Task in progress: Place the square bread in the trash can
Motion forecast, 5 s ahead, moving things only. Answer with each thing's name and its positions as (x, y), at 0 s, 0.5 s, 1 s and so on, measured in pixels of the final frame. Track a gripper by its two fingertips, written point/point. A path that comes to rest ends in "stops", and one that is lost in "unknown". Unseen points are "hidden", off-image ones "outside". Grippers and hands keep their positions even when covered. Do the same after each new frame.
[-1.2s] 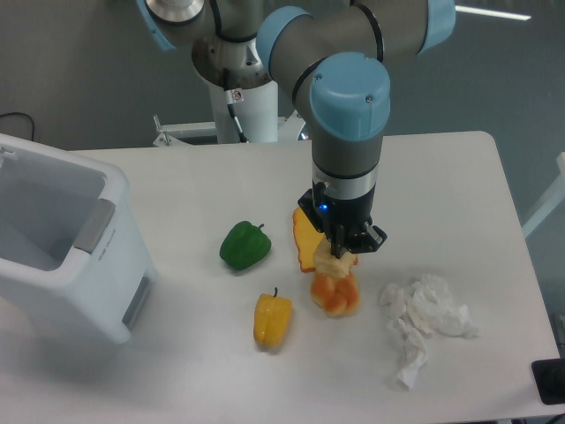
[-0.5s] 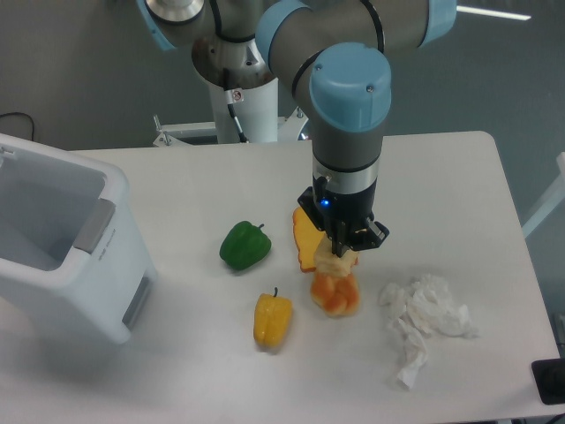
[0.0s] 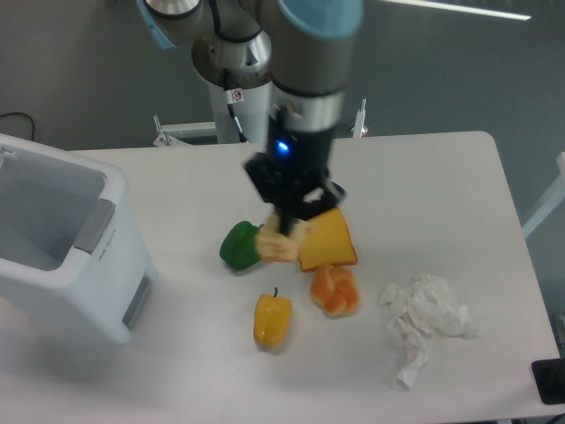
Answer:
pale square bread piece: (282, 239) (181, 217) (88, 199) (33, 194) (47, 208) (36, 221) (38, 239) hidden hidden hidden hidden
gripper: (289, 228)/(289, 228) (178, 206)/(178, 206) (66, 190)/(65, 190) (26, 186)/(14, 179) (51, 200)/outside (29, 214)/outside (20, 218)/outside (55, 226)/outside (148, 236)/(88, 205) (318, 249)/(269, 220) (392, 270)/(353, 233)

